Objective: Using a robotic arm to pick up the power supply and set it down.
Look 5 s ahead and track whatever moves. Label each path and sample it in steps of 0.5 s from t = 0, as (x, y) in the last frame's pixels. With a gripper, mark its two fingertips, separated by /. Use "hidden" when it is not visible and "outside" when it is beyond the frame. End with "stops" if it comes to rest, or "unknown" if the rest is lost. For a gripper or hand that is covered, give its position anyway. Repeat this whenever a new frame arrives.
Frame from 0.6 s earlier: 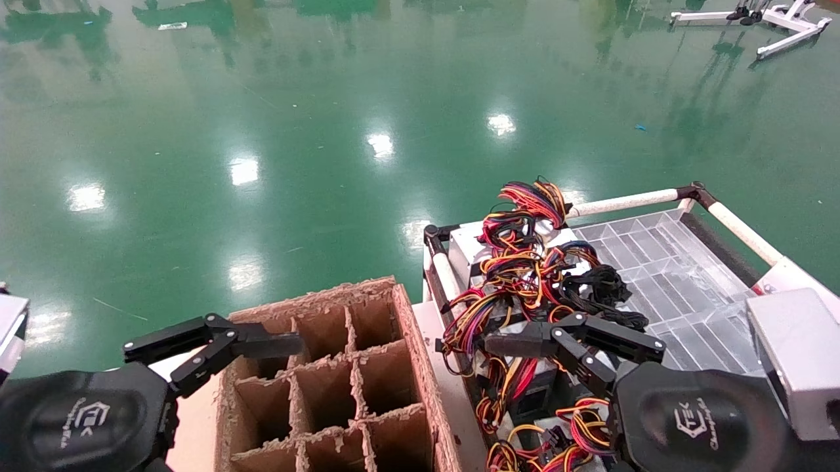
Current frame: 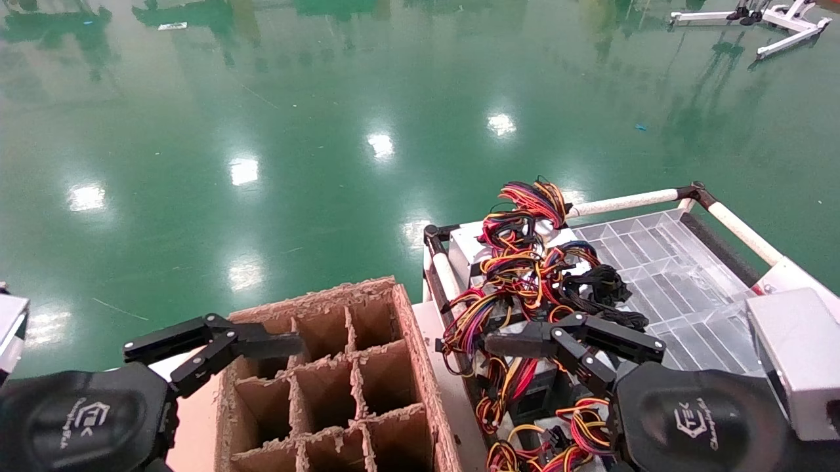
power supply with colored cables: hidden hidden hidden hidden hidden hidden hidden hidden (236, 468) (290, 448) (381, 398)
robot's left gripper: outside/(302, 342) outside/(306, 347) (315, 460)/(318, 364) (325, 424)/(325, 391) (326, 411)/(326, 403) (326, 411)/(326, 403) (326, 411)/(326, 403) (324, 426)/(325, 389) (313, 462)/(317, 363) outside/(305, 346) outside/(302, 342)
robot's right gripper: outside/(496, 367) outside/(484, 391) outside outside outside outside outside outside outside (306, 429)/(309, 420) (376, 349)/(378, 340)

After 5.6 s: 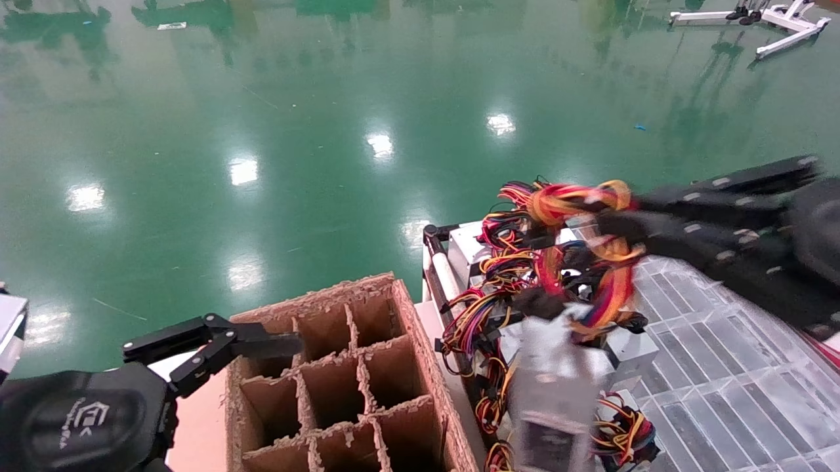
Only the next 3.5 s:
power supply with colored cables: (564, 351) (706, 310) (721, 387) (687, 407) (712, 427) (709, 435) (686, 435) (676, 433)
robot's right gripper: (590, 237)/(591, 230) (748, 218)/(750, 211) (753, 302)/(754, 296) (725, 347)/(725, 341) (778, 382)/(777, 376) (772, 393)/(771, 386) (747, 395)/(745, 387) (711, 367)/(709, 343)

